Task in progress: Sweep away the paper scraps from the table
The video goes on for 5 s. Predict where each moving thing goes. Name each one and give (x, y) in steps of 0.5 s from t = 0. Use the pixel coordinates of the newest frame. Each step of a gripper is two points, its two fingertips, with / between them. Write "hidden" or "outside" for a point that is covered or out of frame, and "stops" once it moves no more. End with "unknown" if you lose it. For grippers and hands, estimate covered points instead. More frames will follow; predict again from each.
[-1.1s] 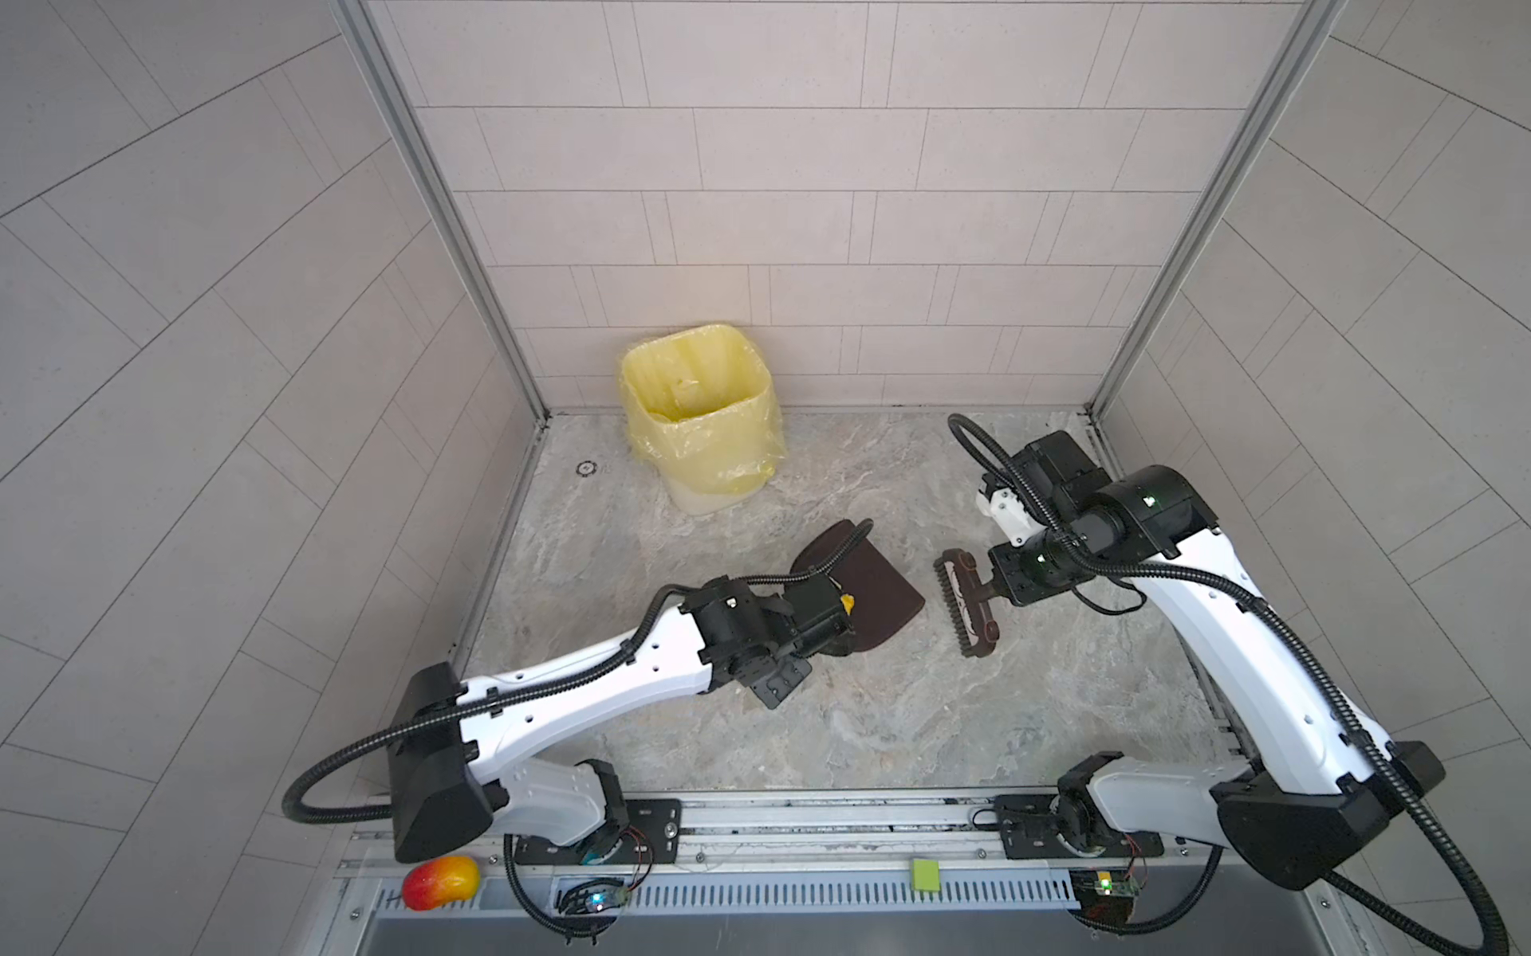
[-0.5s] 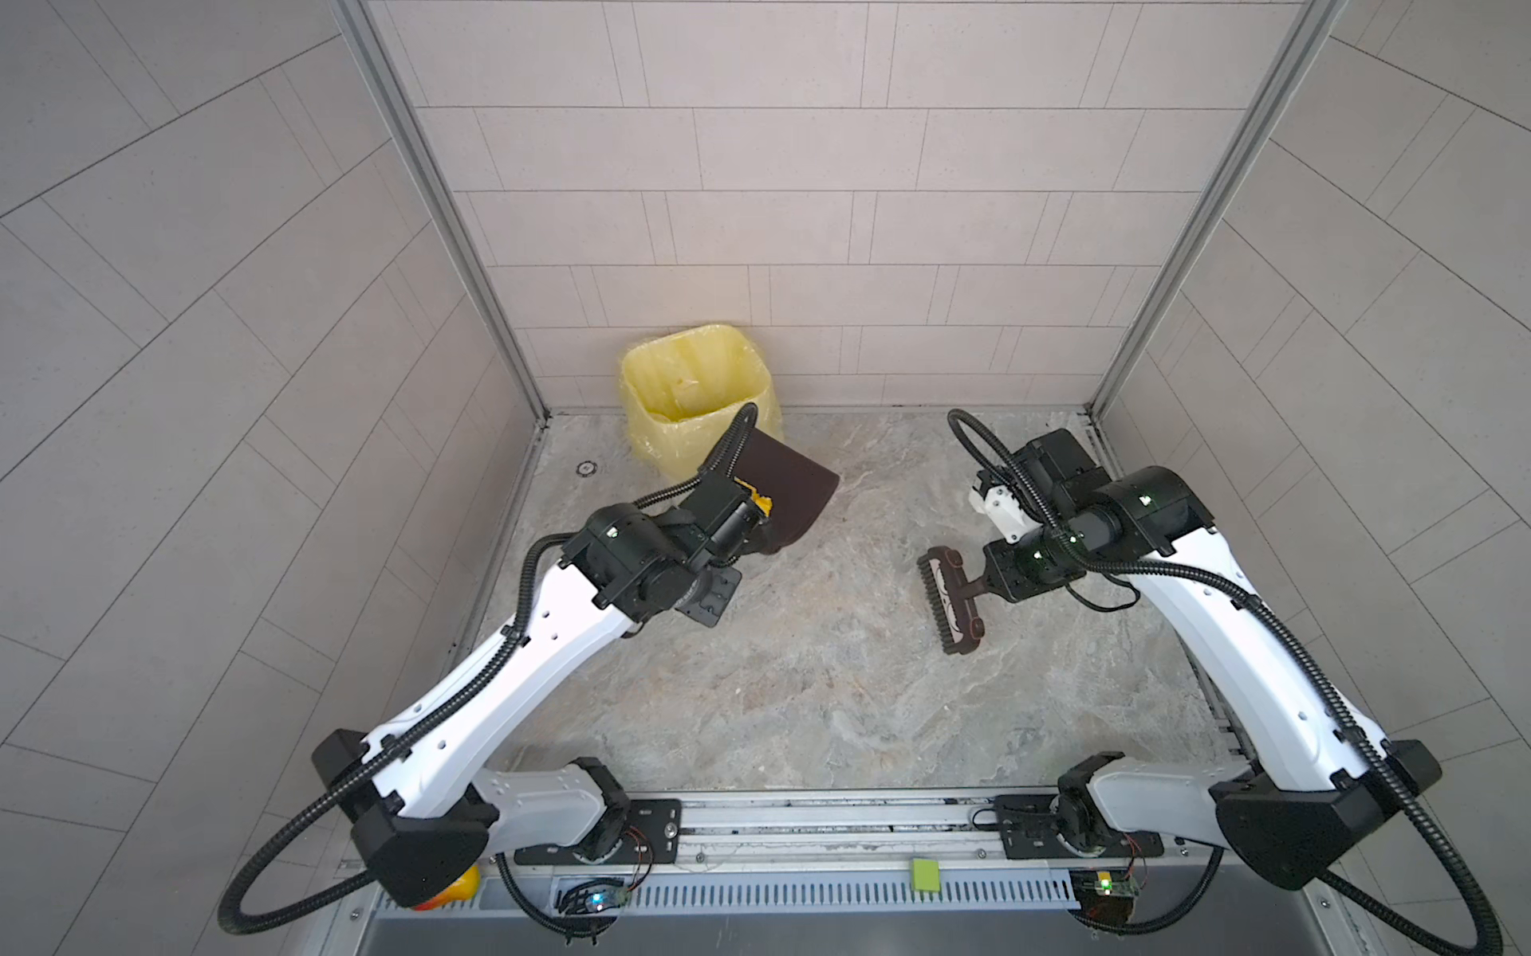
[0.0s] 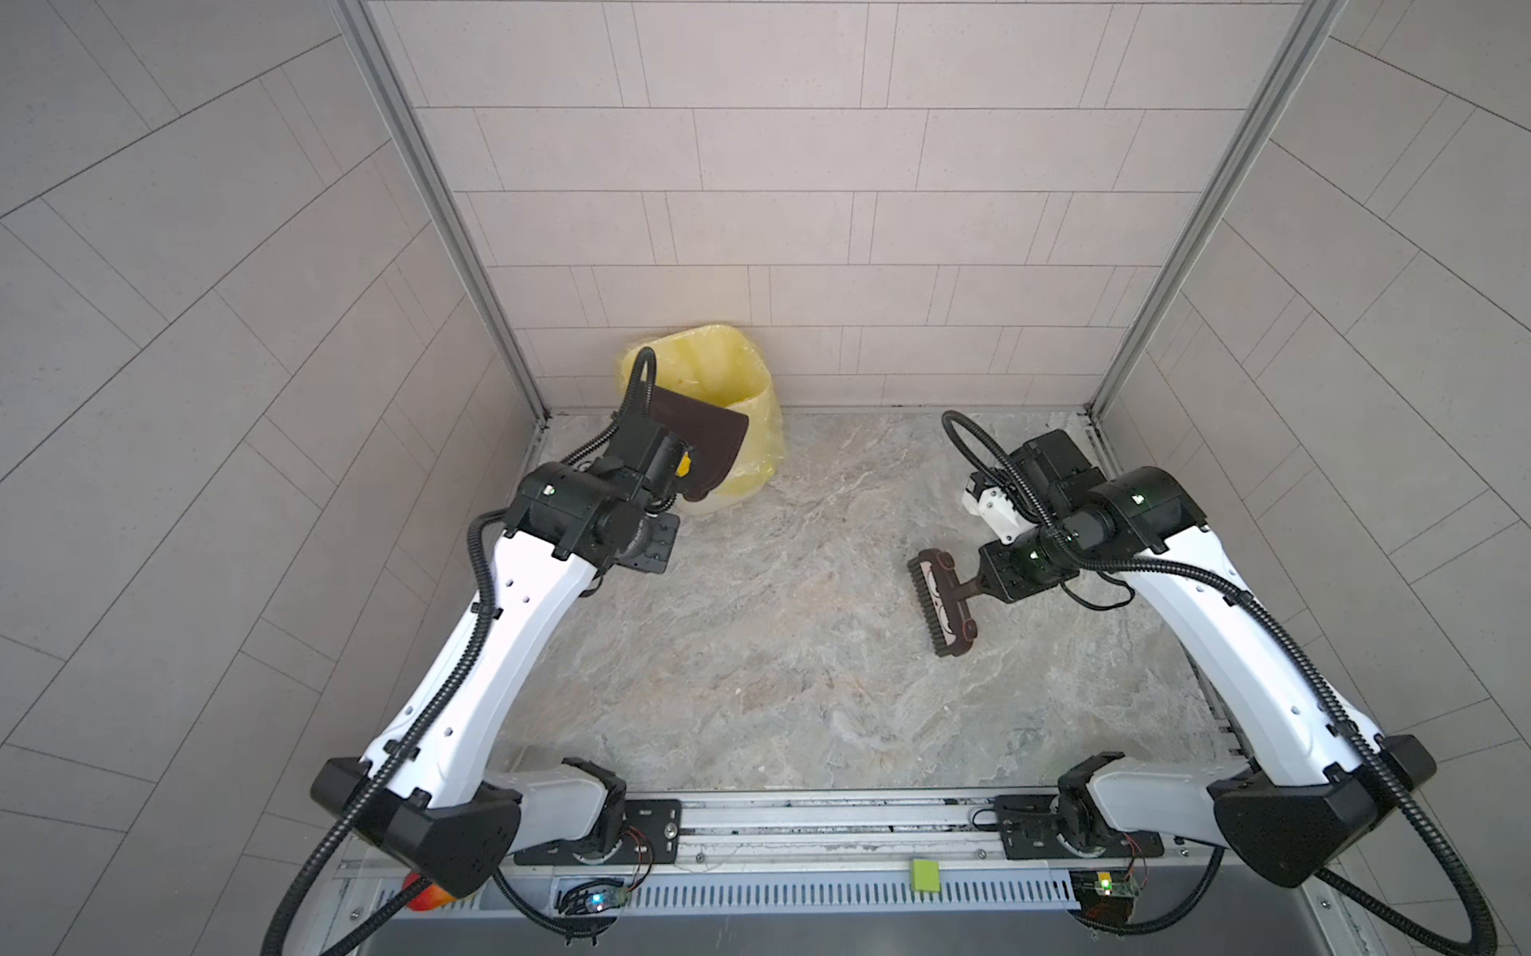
brown dustpan: (687, 447) (648, 404) (635, 367) (622, 342) (661, 347) (684, 335) (692, 322) (760, 345) (793, 439) (809, 497) (809, 523)
brown hand brush: (957, 597) (959, 614) (954, 625) (952, 629) (952, 629) (952, 628) (954, 625) (969, 610) (967, 582) (956, 568) (936, 566)
left gripper: (651, 468)/(665, 476) (615, 418)/(629, 425) (618, 387)/(631, 387) (629, 378)/(636, 366) (666, 386)/(673, 375) (684, 378)/(691, 369) (690, 367)/(701, 360) (749, 389)/(764, 394) (770, 476)/(785, 484) (779, 531)/(793, 541) (777, 559)/(791, 568)

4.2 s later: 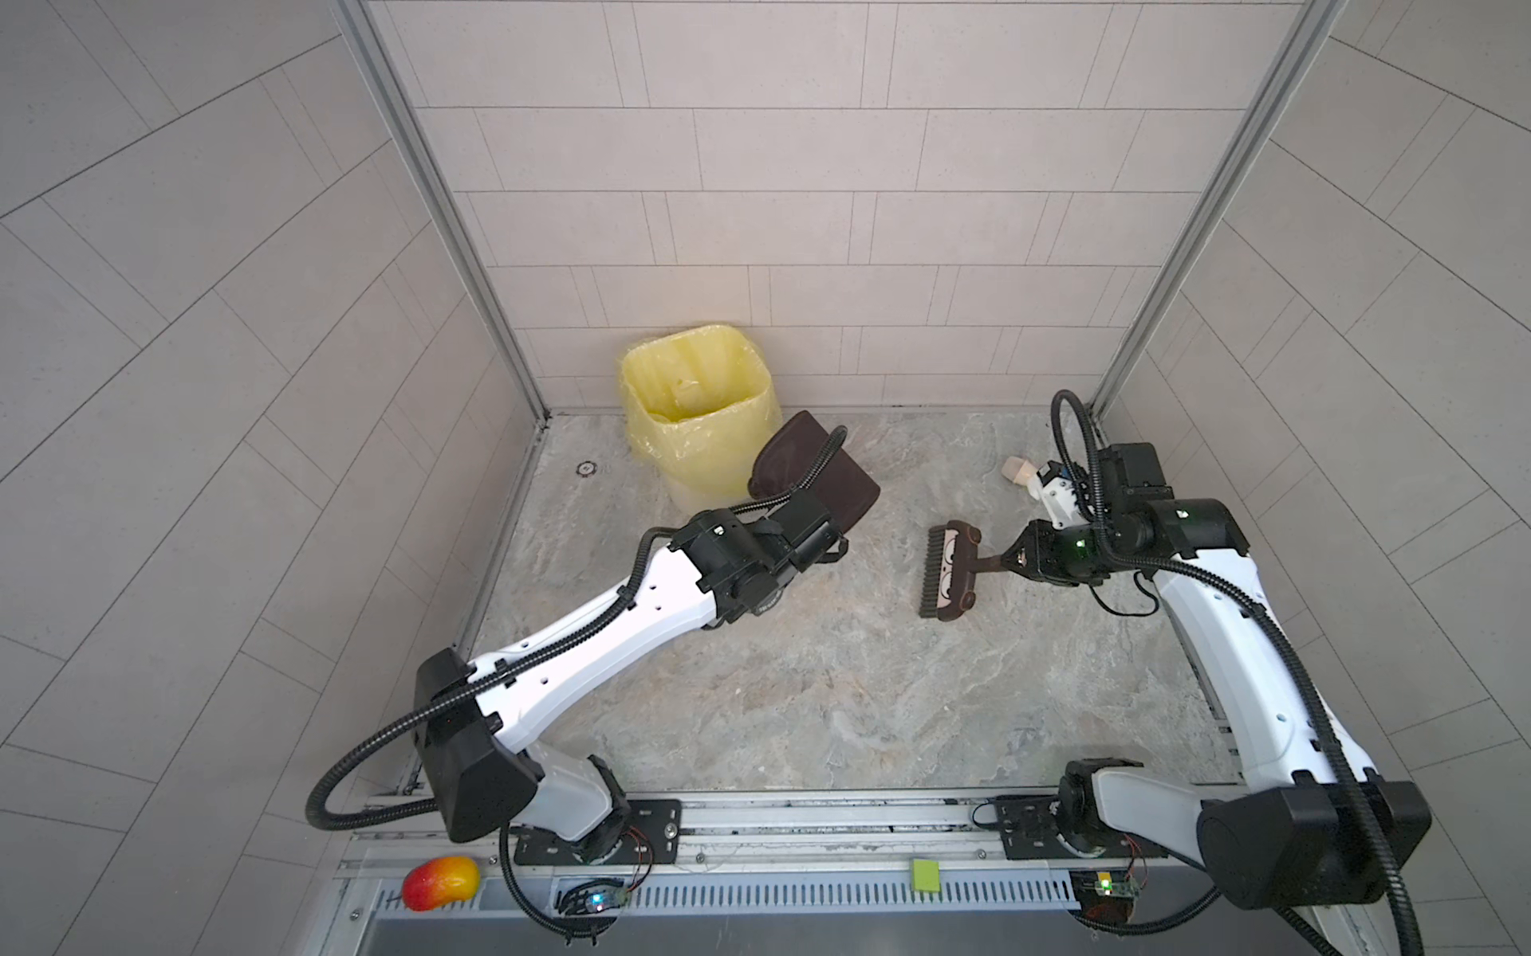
brown dustpan: (809, 483) (809, 509) (809, 535) (806, 557) (802, 569) (797, 584) (792, 600) stops
brown hand brush: (966, 569) (947, 567) (927, 565) (912, 571) stops
left gripper: (780, 516)/(794, 526) (778, 544)/(792, 554) (776, 572)/(791, 581) (774, 596)/(788, 606) (771, 609)/(785, 619) (767, 622)/(781, 631) (763, 636)/(777, 643) (758, 643)/(773, 650) (722, 606)/(757, 616) (648, 549)/(689, 553) (620, 535)/(663, 537)
right gripper: (998, 557)/(998, 571) (992, 567)/(990, 581) (987, 577)/(981, 591) (983, 592)/(997, 617) (999, 605)/(1040, 640) (1004, 604)/(1050, 639) (1007, 600)/(1053, 633) (1007, 600)/(1053, 631) (990, 551)/(993, 584) (988, 547)/(991, 578) (977, 555)/(981, 586)

